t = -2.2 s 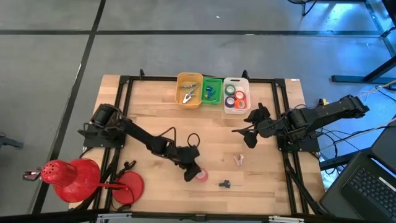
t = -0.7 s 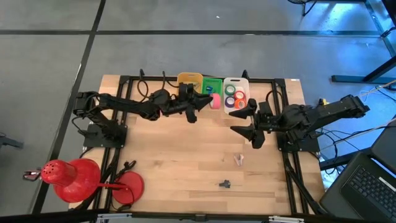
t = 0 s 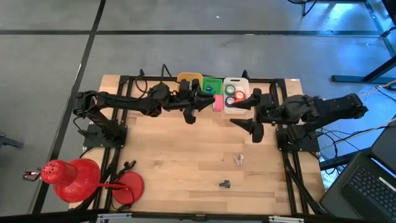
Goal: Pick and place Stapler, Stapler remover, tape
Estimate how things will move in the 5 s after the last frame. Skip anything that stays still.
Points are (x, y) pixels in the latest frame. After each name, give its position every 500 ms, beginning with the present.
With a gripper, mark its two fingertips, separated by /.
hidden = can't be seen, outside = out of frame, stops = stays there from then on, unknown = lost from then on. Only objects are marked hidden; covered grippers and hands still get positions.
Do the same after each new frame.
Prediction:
pink tape roll: (218, 103) (220, 102) (222, 102) (225, 99) (235, 90) hidden hidden hidden hidden (236, 94) (236, 94)
robot's left gripper: (216, 98)/(216, 99) (217, 97)/(217, 98) (217, 98)/(217, 99) (218, 96)/(217, 102) (218, 93)/(217, 103) (218, 94)/(217, 105) (218, 94)/(217, 105) (218, 94)/(217, 104) (218, 108)/(218, 119) (216, 145)/(217, 156) (217, 156)/(218, 167)
robot's right gripper: (230, 120)/(231, 106) (219, 121)/(220, 107) (215, 115)/(215, 110) (225, 101)/(226, 99) (245, 90)/(246, 89) (232, 92)/(233, 91) (234, 98)/(234, 97) (232, 93)/(238, 85) (248, 118)/(254, 110) (246, 122)/(250, 115) (247, 135)/(253, 130)

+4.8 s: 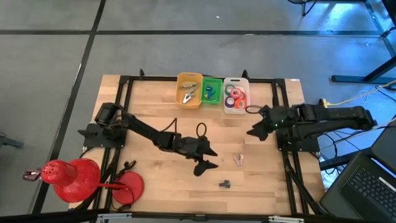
pink staple remover: (239, 160) (239, 160) (239, 160) hidden hidden hidden hidden hidden hidden hidden (239, 133)
robot's left gripper: (218, 156)/(218, 166) (218, 153)/(218, 164) (220, 149)/(221, 159) (221, 150)/(222, 160) (221, 150)/(222, 160) (221, 150)/(222, 160) (221, 150)/(222, 160) (221, 150)/(222, 160) (226, 146)/(226, 156) (229, 136)/(226, 144) (235, 131)/(233, 143)
robot's right gripper: (247, 133)/(252, 127) (248, 143)/(256, 139) (243, 158)/(250, 155) (241, 159)/(248, 157) (240, 159)/(246, 157) (240, 157)/(244, 156) (240, 157)/(243, 156) (242, 156)/(242, 156) (247, 136)/(247, 136) (245, 131)/(245, 131) (244, 131)/(244, 131)

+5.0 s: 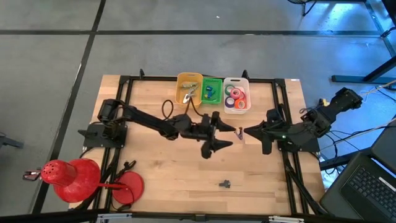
pink staple remover: (239, 133) (239, 133) (239, 133) (239, 133) (239, 133) (238, 131) hidden (190, 90) (190, 91) hidden (189, 92)
robot's left gripper: (235, 131)/(233, 143) (237, 131)/(234, 144) (236, 132)/(234, 143) (235, 135)/(235, 136) (235, 136)/(235, 136) (220, 119)/(220, 119) (190, 90)/(190, 90) (188, 90)/(188, 90) (190, 84)/(192, 91) (198, 110)/(199, 116) (215, 159)/(214, 168)
robot's right gripper: (244, 131)/(244, 131) (244, 130)/(244, 130) (244, 130)/(244, 130) (244, 130)/(244, 130) (246, 128)/(246, 126) (259, 120)/(261, 116) (259, 110)/(262, 106) (258, 107)/(261, 104) (257, 112)/(260, 108) (255, 134)/(256, 129) (252, 146)/(253, 139)

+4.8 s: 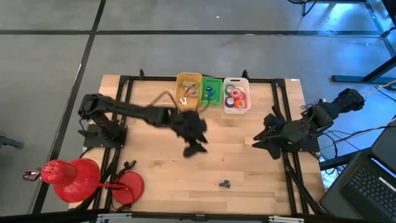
robot's left gripper: (206, 142)/(206, 151) (216, 174)/(214, 180) (220, 173)/(219, 180) (218, 177)/(216, 182) (209, 159)/(209, 165) (198, 130)/(199, 137) (194, 123)/(194, 130) stops
robot's right gripper: (253, 146)/(254, 140) (251, 143)/(252, 137) (251, 141)/(252, 134) (251, 149)/(253, 142) (241, 172)/(241, 166) (232, 185)/(233, 178) (224, 186)/(224, 180) (224, 180)/(225, 176) (227, 184)/(228, 180) (226, 185)/(227, 183) (228, 179)/(228, 179)

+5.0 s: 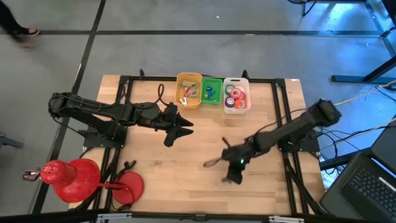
gray staple remover: (228, 179) (215, 134) (212, 109) (208, 109) (205, 109) (202, 108) (202, 108) (199, 104) (191, 88) hidden hidden
robot's left gripper: (193, 126)/(193, 132) (196, 117)/(196, 124) (196, 108)/(196, 115) (201, 107)/(202, 114) (203, 105)/(203, 112) (203, 106)/(203, 110) (203, 109)/(203, 109) (203, 108)/(203, 108) (187, 90)/(187, 90) (185, 95)/(185, 95) (189, 97)/(189, 99)
robot's right gripper: (228, 179)/(228, 179) (220, 135)/(220, 135) (218, 110)/(218, 110) (211, 105)/(211, 105) (208, 108)/(208, 108) (207, 108)/(207, 108) (207, 109)/(207, 109) (224, 106)/(224, 98) (238, 87)/(244, 78) (242, 85)/(248, 78) (242, 85)/(248, 77)

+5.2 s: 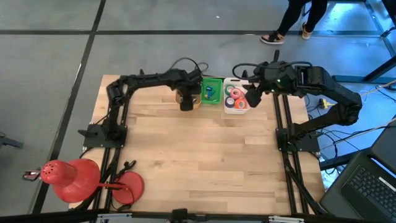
robot's left gripper: (189, 96)/(189, 100) (195, 85)/(195, 91) (160, 97)/(160, 102) (155, 104)/(156, 108) (151, 108)/(151, 112) (150, 110)/(151, 115) (154, 114)/(155, 119) (154, 113)/(155, 117) (139, 94)/(142, 95) stops
robot's right gripper: (243, 86)/(249, 79) (250, 86)/(256, 79) (249, 88)/(255, 80) (248, 90)/(254, 82) (249, 90)/(254, 83) (247, 88)/(253, 81) (245, 85)/(250, 78) (237, 89)/(241, 81) (224, 118)/(226, 109) (230, 128)/(230, 127) (242, 128)/(242, 127)

